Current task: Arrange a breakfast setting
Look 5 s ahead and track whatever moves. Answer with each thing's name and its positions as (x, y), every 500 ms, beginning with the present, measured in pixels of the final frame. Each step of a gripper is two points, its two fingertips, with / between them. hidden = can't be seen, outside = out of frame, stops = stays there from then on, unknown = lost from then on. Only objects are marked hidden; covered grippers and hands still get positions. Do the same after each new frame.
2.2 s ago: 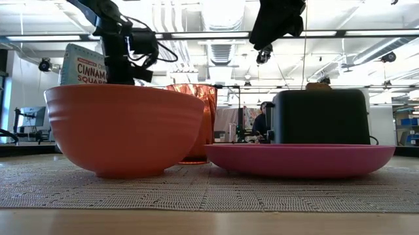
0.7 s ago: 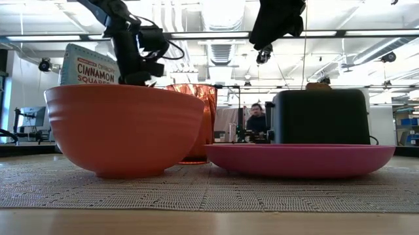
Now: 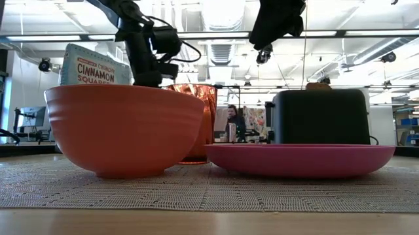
robot's left gripper: (156, 119)/(156, 119) (159, 109)/(159, 109) (154, 113)/(155, 113) (152, 114)/(152, 113) (154, 126)/(154, 126) (176, 120)/(176, 120) (187, 118)/(187, 118) (200, 125)/(200, 125) stops

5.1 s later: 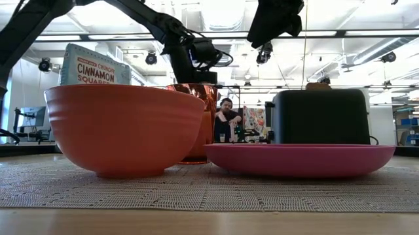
cinnamon squares cereal box: (94, 103) (94, 103) (94, 103) (94, 103) (94, 103) (94, 103) (94, 103) (94, 103) (99, 103) (100, 103) (102, 103)
robot's left gripper: (200, 119)/(200, 120) (167, 102)/(168, 102) (136, 107)/(142, 105) (108, 116)/(124, 116) (69, 113)/(88, 118) (46, 98)/(69, 107) (50, 98)/(73, 105) (58, 107)/(80, 113) (74, 121)/(95, 124) (78, 121)/(99, 123) (73, 121)/(95, 124)

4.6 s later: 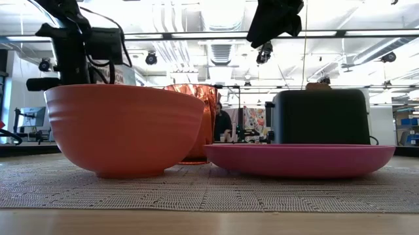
cinnamon squares cereal box: (100, 103) (103, 103) (107, 104) (111, 104) (114, 104) (120, 104) (126, 104) (129, 104) (133, 104) stops
robot's left gripper: (74, 121)/(96, 123) (72, 121)/(93, 124) (70, 116)/(94, 119) (71, 112)/(95, 115) (76, 118)/(99, 118) (97, 119)/(119, 117) (87, 117)/(109, 119) (92, 118)/(113, 121) (104, 124)/(124, 123) (100, 120)/(119, 122) (112, 119)/(130, 120)

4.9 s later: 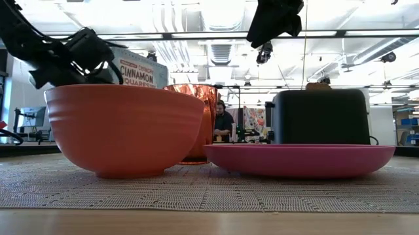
cinnamon squares cereal box: (135, 104) (139, 105) (141, 105) (142, 105) (135, 97) (120, 78) (98, 59) (73, 67) (47, 56) (20, 24) (5, 0)
robot's left gripper: (107, 120)/(126, 121) (118, 122)/(134, 122) (125, 128)/(138, 128) (129, 127)/(137, 127) (122, 117)/(129, 118) (101, 87)/(108, 87) (76, 58)/(81, 52) (41, 53)/(46, 44) outside outside outside

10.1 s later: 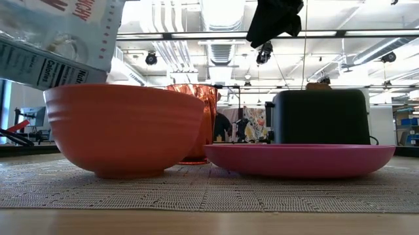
cinnamon squares cereal box: (5, 0) (0, 0) (0, 7) (0, 10) (23, 11) (43, 0) (66, 2) (87, 21) (99, 51) (100, 75) (97, 88)
robot's left gripper: outside outside outside outside outside outside outside (32, 10)/(25, 1) (78, 60)/(83, 58) (85, 86)/(94, 86) (85, 100)/(95, 101)

